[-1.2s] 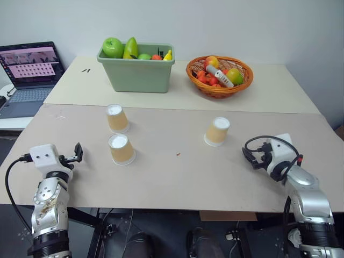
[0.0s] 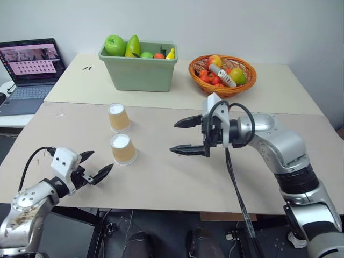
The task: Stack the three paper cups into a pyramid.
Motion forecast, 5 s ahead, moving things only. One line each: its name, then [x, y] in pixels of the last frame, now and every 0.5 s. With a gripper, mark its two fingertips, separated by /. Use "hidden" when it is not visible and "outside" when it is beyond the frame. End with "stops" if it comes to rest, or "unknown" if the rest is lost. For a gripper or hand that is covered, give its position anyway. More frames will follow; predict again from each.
brown paper cup: [123, 149] [124, 150] [134, 149] [156, 144] [172, 148] [170, 148] [170, 148] [170, 148] [170, 148] [174, 150] [178, 153]
brown paper cup: [118, 118] [118, 118] [119, 118] [121, 118] [121, 118] [122, 118] [123, 116] [125, 116] [127, 115] [141, 132] [154, 152]
left gripper: [113, 164]/[95, 152] [133, 154]/[116, 137] [149, 149]/[131, 133] [169, 146]/[155, 129] [181, 151]/[169, 130] [146, 123]/[128, 111] [133, 126]/[111, 124] [135, 115]/[115, 113] [139, 108]/[120, 103] [155, 132]/[143, 119] [168, 155]/[163, 137]
right gripper: [169, 149]/[174, 126] [170, 145]/[176, 122] [172, 142]/[180, 120] [175, 141]/[184, 119] [182, 138]/[192, 118] [180, 140]/[190, 120] [178, 141]/[188, 120] [179, 140]/[189, 119] [180, 140]/[190, 119] [180, 141]/[191, 121] [183, 141]/[194, 121]

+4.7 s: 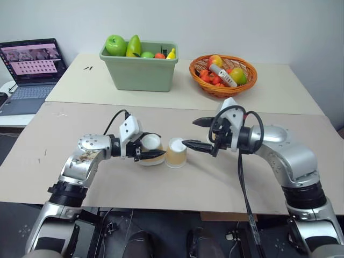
brown paper cup: [219, 132] [219, 132] [219, 132] [218, 132] [218, 132] [218, 131] [204, 105] [170, 115] [166, 133] [166, 136] [165, 138]
left gripper: [166, 152]/[161, 136] [170, 157]/[165, 137] [167, 149]/[160, 128] [163, 142]/[154, 118] [160, 137]/[150, 111] [157, 136]/[146, 112] [149, 139]/[137, 116] [146, 142]/[134, 119] [145, 145]/[132, 122] [140, 142]/[127, 120] [124, 132]/[106, 117]
right gripper: [181, 142]/[192, 123] [185, 140]/[197, 120] [198, 139]/[211, 122] [211, 138]/[225, 124] [213, 132]/[228, 121] [210, 127]/[224, 116] [196, 102]/[208, 86] [162, 117]/[166, 92] [158, 134]/[162, 111] [161, 135]/[166, 113] [176, 124]/[185, 105]

